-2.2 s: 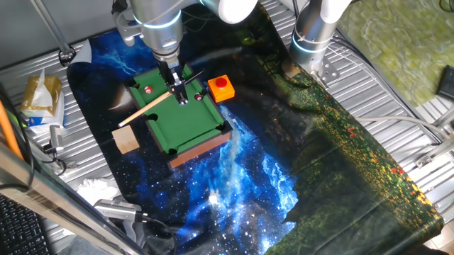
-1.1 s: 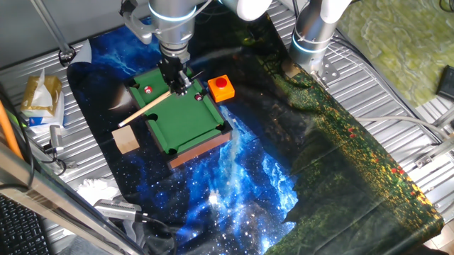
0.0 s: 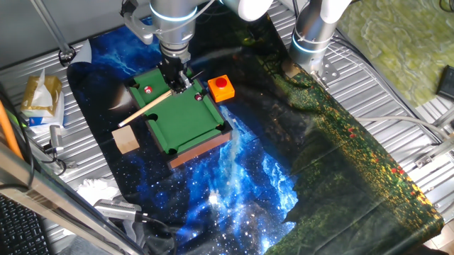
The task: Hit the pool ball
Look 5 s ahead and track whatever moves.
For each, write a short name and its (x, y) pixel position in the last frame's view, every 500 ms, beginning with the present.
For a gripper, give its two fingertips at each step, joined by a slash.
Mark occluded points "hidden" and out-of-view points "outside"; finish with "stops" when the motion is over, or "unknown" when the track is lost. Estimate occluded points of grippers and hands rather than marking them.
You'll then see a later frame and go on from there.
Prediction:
gripper: (176, 96)/(174, 94) (176, 96)/(174, 94) (176, 96)/(174, 94) (176, 95)/(174, 94) (181, 99)/(170, 90) (185, 99)/(164, 83) (181, 95)/(163, 82) (173, 90)/(155, 78) (169, 92)/(151, 81) (170, 97)/(153, 85) (171, 98)/(155, 86)

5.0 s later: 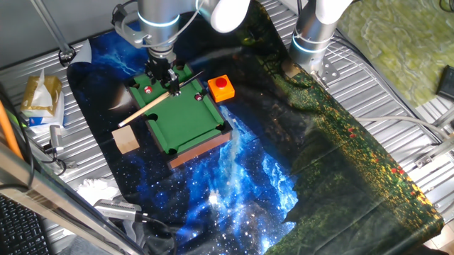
wooden pool cue with black handle: (161, 98) (161, 98) (161, 98) (160, 98) (159, 98) (158, 92) (155, 79) (156, 66) (156, 55) stops
gripper: (171, 98)/(155, 86) (172, 102)/(156, 89) (172, 103)/(157, 90) (170, 103)/(159, 92) (167, 100)/(162, 96) (164, 96)/(162, 94) (160, 76)/(157, 74) (159, 63)/(156, 62) (158, 59)/(154, 59) (157, 57)/(153, 58) (155, 57)/(151, 57)

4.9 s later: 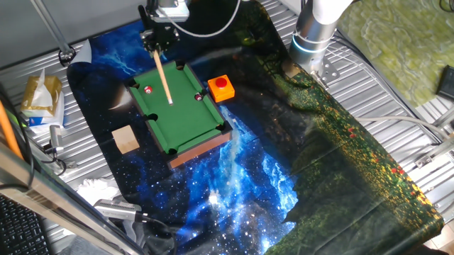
wooden pool cue with black handle: (156, 56) (154, 55) (152, 52) (153, 52) (152, 53) (152, 55) (152, 54) (151, 51) (148, 43) (144, 37) (139, 32)
gripper: (156, 57)/(152, 57) (154, 57)/(150, 58) (154, 56)/(150, 57) (155, 56)/(151, 56) (155, 56)/(151, 56) (154, 56)/(150, 56) (155, 56)/(151, 55) (155, 55)/(151, 54) (150, 43)/(146, 43) (145, 32)/(142, 32) (141, 32)/(137, 32)

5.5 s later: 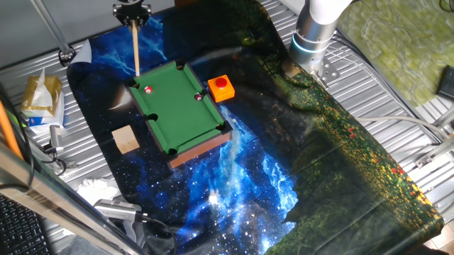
wooden pool cue with black handle: (135, 27) (136, 30) (138, 34) (140, 37) (142, 40) (144, 44) (142, 43) (142, 38) (144, 37) stops
gripper: (137, 34)/(133, 34) (139, 38)/(135, 38) (140, 41)/(137, 41) (143, 42)/(139, 42) (145, 46)/(141, 45) (146, 51)/(142, 51) (144, 47)/(140, 46) (143, 43)/(140, 43) (147, 43)/(143, 43) stops

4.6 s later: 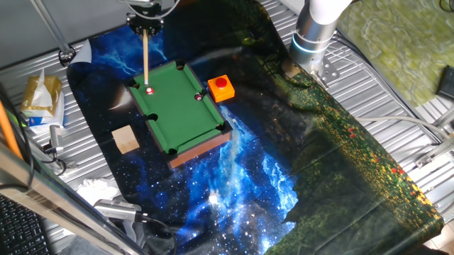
wooden pool cue with black handle: (145, 35) (147, 37) (148, 42) (147, 46) (146, 44) (145, 41) (145, 42) (148, 45) (151, 52) (149, 51) (146, 47)
gripper: (147, 42)/(143, 42) (148, 43)/(144, 43) (150, 52)/(146, 52) (146, 47)/(142, 46) (142, 37)/(139, 37) (145, 43)/(141, 43) (147, 48)/(144, 48) (151, 51)/(147, 51) (154, 58)/(150, 57) (153, 56)/(149, 55) (149, 49)/(145, 48)

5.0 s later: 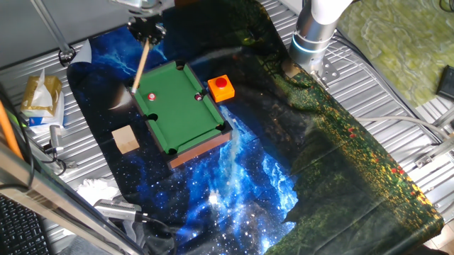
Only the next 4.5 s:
wooden pool cue with black handle: (146, 47) (143, 45) (142, 47) (144, 56) (144, 61) (143, 63) (143, 63) (143, 64) (146, 69) (152, 79)
gripper: (148, 48)/(144, 47) (147, 47)/(144, 45) (147, 51)/(145, 49) (149, 62)/(148, 60) (148, 66)/(147, 64) (149, 66)/(147, 63) (149, 66)/(146, 64) (149, 66)/(146, 64) (152, 71)/(149, 69) (161, 86)/(159, 84)

